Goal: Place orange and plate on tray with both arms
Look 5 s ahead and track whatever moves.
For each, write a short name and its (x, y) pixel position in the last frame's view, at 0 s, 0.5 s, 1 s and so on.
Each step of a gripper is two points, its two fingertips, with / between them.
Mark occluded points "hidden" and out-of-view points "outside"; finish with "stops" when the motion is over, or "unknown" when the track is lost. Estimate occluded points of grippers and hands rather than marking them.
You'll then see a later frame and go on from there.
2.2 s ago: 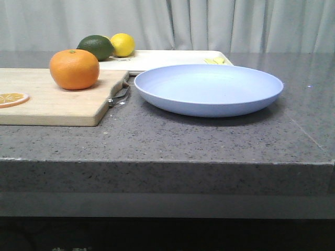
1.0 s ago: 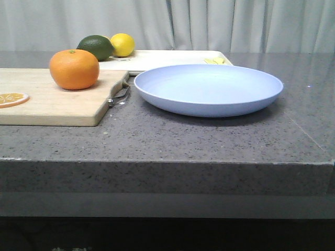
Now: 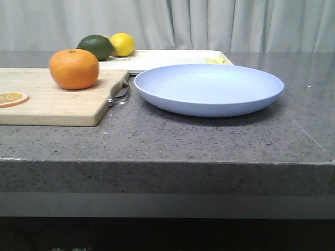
whole orange: (74, 70) (74, 70) (74, 70) (74, 70) (74, 70) (74, 69) (73, 69) (91, 51) (135, 34) (175, 65) (191, 77)
robot's left gripper: outside outside outside outside (68, 56)/(110, 56) (100, 94)/(137, 97) (103, 116)/(140, 119) (111, 103)/(140, 105) (196, 77)/(228, 78) (225, 116)/(260, 121) (225, 83)/(271, 88)

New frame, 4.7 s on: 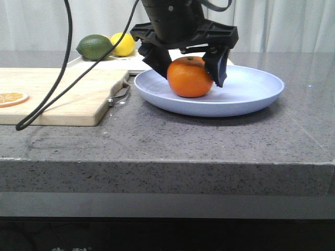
whole orange: (191, 77) (191, 77) (191, 77) (191, 77) (191, 77) (191, 77) (191, 77) (191, 77) (191, 77) (185, 77) (183, 63)
light blue plate: (209, 90) (209, 90) (209, 90) (209, 90) (209, 90) (209, 90) (209, 90) (209, 90) (209, 90) (204, 90) (204, 70)
robot's left gripper: (223, 114)/(264, 120) (227, 61)/(266, 63) (239, 50)/(240, 50) (209, 30)/(209, 30) (36, 54)/(36, 54) outside outside stops
robot's right gripper: outside outside outside outside outside outside outside (309, 26)/outside (256, 69)/(280, 73) (263, 75)/(266, 76) (258, 41)/(262, 42)

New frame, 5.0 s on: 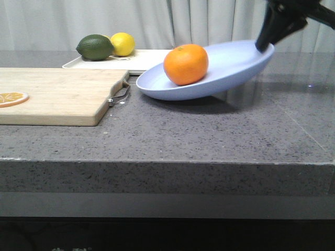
whole orange: (186, 65) (128, 34) (129, 46) (127, 47) stops
light blue plate: (206, 71) (162, 38) (158, 51) (154, 53) (153, 56) stops
robot's right gripper: (260, 44)/(263, 45) (213, 24)/(215, 26) (204, 42)/(207, 44) (200, 50)/(202, 52) (207, 28)/(217, 38) outside outside outside stops

